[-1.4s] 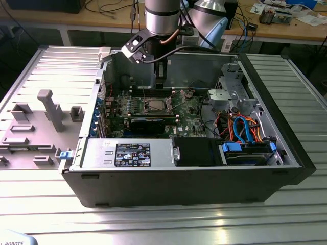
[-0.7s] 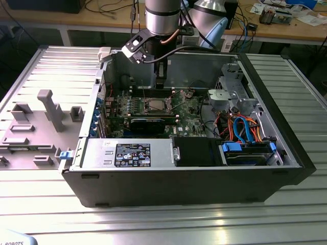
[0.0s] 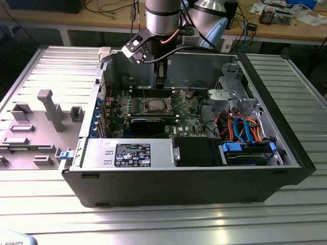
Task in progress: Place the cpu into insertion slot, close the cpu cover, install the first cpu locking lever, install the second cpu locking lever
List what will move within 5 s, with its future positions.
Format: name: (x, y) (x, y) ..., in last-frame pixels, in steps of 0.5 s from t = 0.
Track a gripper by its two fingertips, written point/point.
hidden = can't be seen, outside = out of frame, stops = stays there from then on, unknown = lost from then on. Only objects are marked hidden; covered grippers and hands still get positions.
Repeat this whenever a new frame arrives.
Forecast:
gripper: (160, 88)/(160, 88) (160, 88)/(160, 88) (161, 88)/(161, 88) (163, 88)/(163, 88) (165, 88)/(165, 88) (166, 88)/(166, 88) (167, 88)/(167, 88) (167, 88)/(167, 88) (168, 88)/(168, 88) stops

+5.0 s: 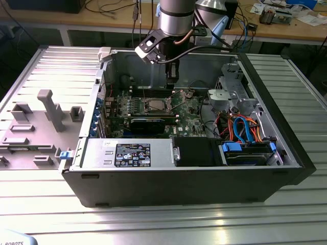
gripper: (170, 88)/(170, 88) (170, 88)/(170, 88) (171, 88)/(171, 88) (173, 88)/(173, 88) (175, 88)/(175, 88) (176, 88)/(176, 88) (177, 88)/(177, 88) (179, 88)/(179, 88) (182, 89)/(182, 88) stops

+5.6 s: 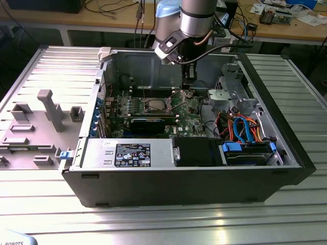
gripper: (185, 89)/(185, 88) (186, 89)/(186, 88) (186, 89)/(186, 88) (187, 89)/(187, 88) (188, 89)/(188, 88) (189, 89)/(189, 88) (190, 89)/(190, 88) (191, 89)/(191, 88) (192, 89)/(192, 89) (192, 89)/(192, 89) (191, 92)/(191, 92)

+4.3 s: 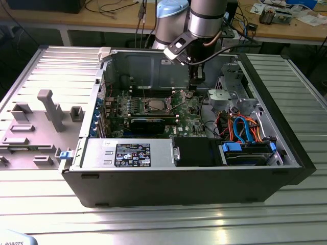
gripper: (192, 89)/(192, 89) (192, 91)/(191, 91) (191, 94)/(191, 94) (192, 96)/(192, 96) (190, 97)/(190, 97) stops

